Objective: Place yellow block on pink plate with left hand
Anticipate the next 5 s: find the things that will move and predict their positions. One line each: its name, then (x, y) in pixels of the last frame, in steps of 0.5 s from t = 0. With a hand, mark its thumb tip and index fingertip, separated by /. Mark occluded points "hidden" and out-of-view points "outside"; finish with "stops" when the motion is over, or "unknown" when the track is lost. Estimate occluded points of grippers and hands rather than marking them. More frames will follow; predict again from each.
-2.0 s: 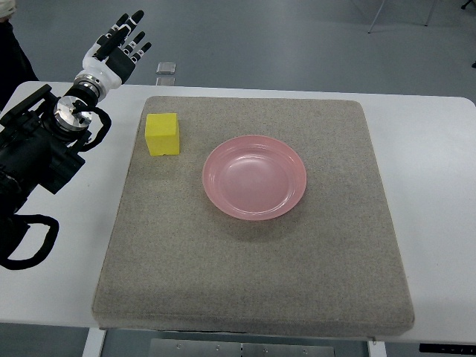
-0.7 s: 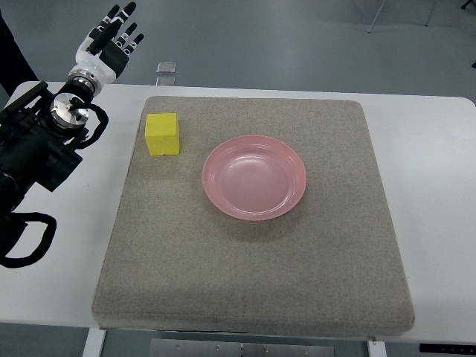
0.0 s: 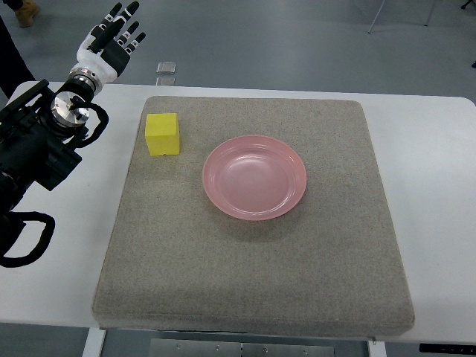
yellow block: (162, 134) (162, 134) (162, 134) (162, 134) (162, 134) (162, 134) (162, 134) (161, 135) (165, 129) (174, 108) (210, 113)
left robot hand: (137, 3)/(120, 4) (156, 17)/(136, 2) (167, 52)/(162, 10) (149, 101)/(168, 57) (158, 137)/(186, 93) (159, 148)/(187, 107) (157, 152)/(184, 111) (163, 151)/(184, 124) (170, 141)/(184, 121) (180, 120)/(191, 100) (214, 126)/(228, 106)

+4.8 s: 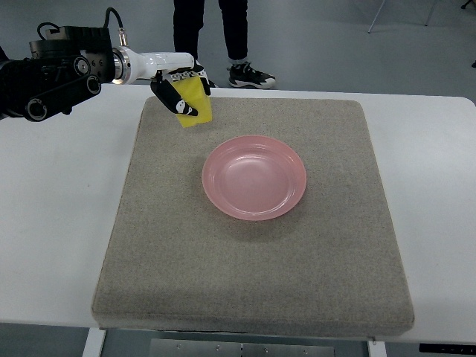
yellow block: (191, 102) (243, 133) (257, 164) (243, 161) (247, 160) (251, 158) (255, 159) stops
left robot hand: (196, 114)/(209, 94) (246, 147)/(262, 129) (258, 178)/(276, 163) (244, 177)/(262, 162) (247, 176)/(269, 157) (250, 175)/(277, 152) (235, 156)/(265, 122) (217, 134)/(247, 90) (183, 94)/(194, 43) (176, 67)/(152, 29) (170, 56)/(139, 42)

